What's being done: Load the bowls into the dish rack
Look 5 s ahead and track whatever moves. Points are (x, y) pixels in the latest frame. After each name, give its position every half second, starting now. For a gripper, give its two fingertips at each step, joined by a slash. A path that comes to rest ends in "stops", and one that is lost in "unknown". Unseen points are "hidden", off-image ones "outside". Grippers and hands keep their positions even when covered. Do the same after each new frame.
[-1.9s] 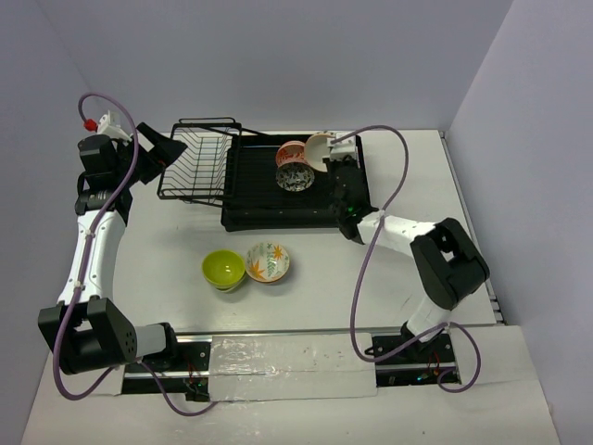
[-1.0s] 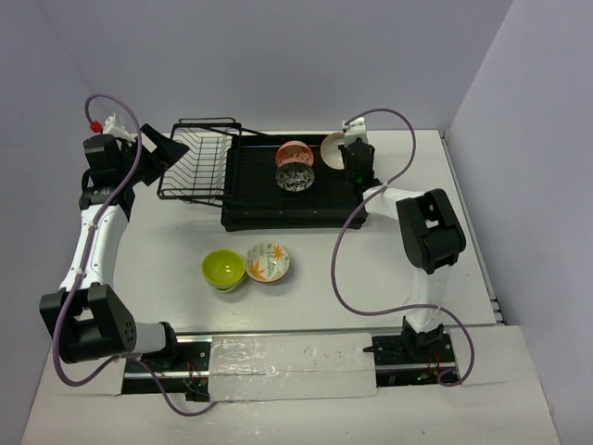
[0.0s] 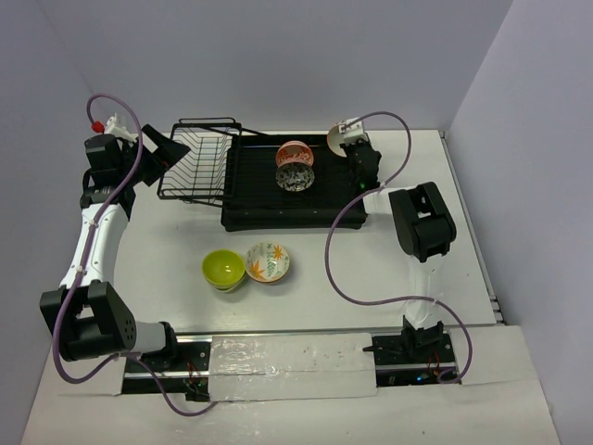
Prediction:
white bowl with blue stripes: (343, 139) (339, 143) (336, 142) (335, 142) (334, 144) (333, 146) (332, 147) (335, 150) (335, 153) stops
robot's right gripper: (363, 133)/(363, 133) (358, 137)/(358, 137) (355, 135)/(355, 135) (352, 135)/(352, 135) (353, 137)/(353, 137) (351, 139)/(351, 139) (350, 140)/(350, 140) (355, 143)/(355, 143) (351, 149)/(359, 145) (350, 153)/(365, 148) (346, 154)/(367, 148)

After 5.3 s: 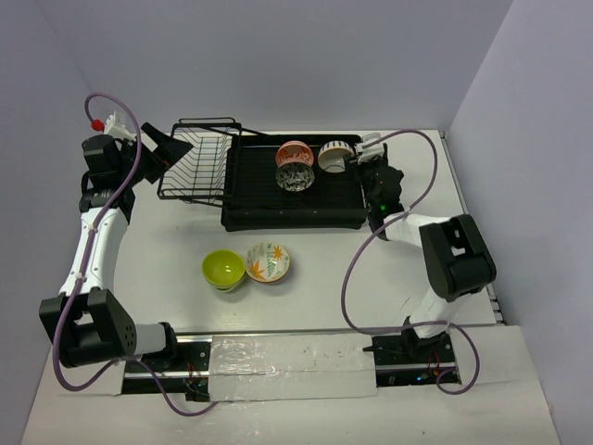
robot's left gripper: (174, 161)/(191, 145) (167, 161)/(186, 144) (169, 167)/(188, 150) (169, 167)/(188, 150) (169, 167)/(188, 150) (169, 167)/(188, 150) (172, 170)/(191, 153) (181, 159)/(204, 143) (188, 141)/(213, 125) (193, 145)/(219, 131) (192, 160)/(220, 148)
robot's right gripper: (348, 152)/(370, 146) (308, 162)/(318, 158) (290, 208)/(297, 206) (289, 251)/(295, 248) (279, 256)/(285, 253) (279, 250)/(286, 246) (279, 242)/(286, 238) (287, 231)/(295, 227) (285, 217)/(293, 213) (293, 236)/(301, 232) (290, 248)/(297, 244)

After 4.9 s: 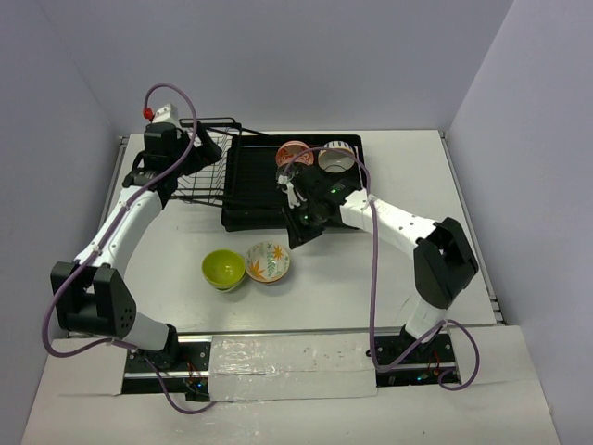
robot's right gripper: (290, 247)/(298, 244) (286, 251)/(293, 247) (282, 252)/(289, 249) (280, 253)/(287, 251) (283, 252)/(284, 252) (284, 251)/(284, 251) (288, 245)/(289, 244) (292, 251)/(294, 250) (291, 254)/(296, 251) (294, 250)/(298, 248) (294, 249)/(298, 247)

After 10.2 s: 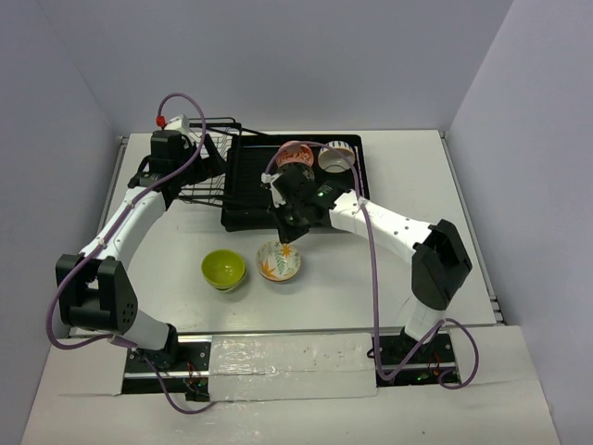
robot's right gripper: (281, 242)/(285, 239) (274, 258)/(278, 255) (272, 273)/(275, 270) (274, 279)/(278, 276) (275, 278)/(279, 275) (279, 269)/(284, 265) (280, 264)/(285, 260) (282, 250)/(289, 245) (293, 248)/(301, 244) (295, 254)/(303, 250) (296, 256)/(302, 253)

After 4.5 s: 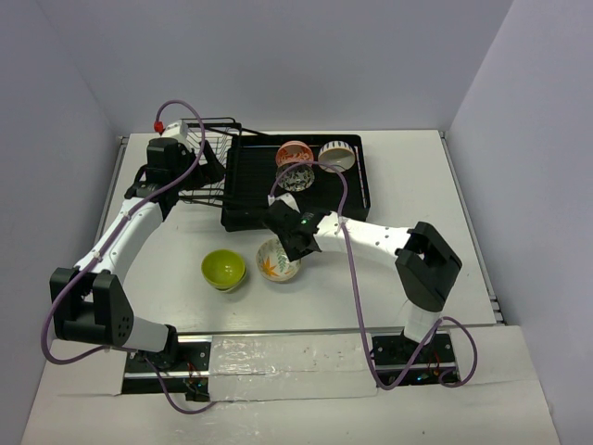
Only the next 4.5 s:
white bowl with orange flowers: (279, 260) (279, 260) (280, 260) (282, 258) (286, 257) stops
robot's right gripper: (295, 254)/(303, 250) (296, 256)/(302, 254) (298, 254)/(302, 252) (301, 251)/(304, 249) (305, 250)/(310, 248) stops

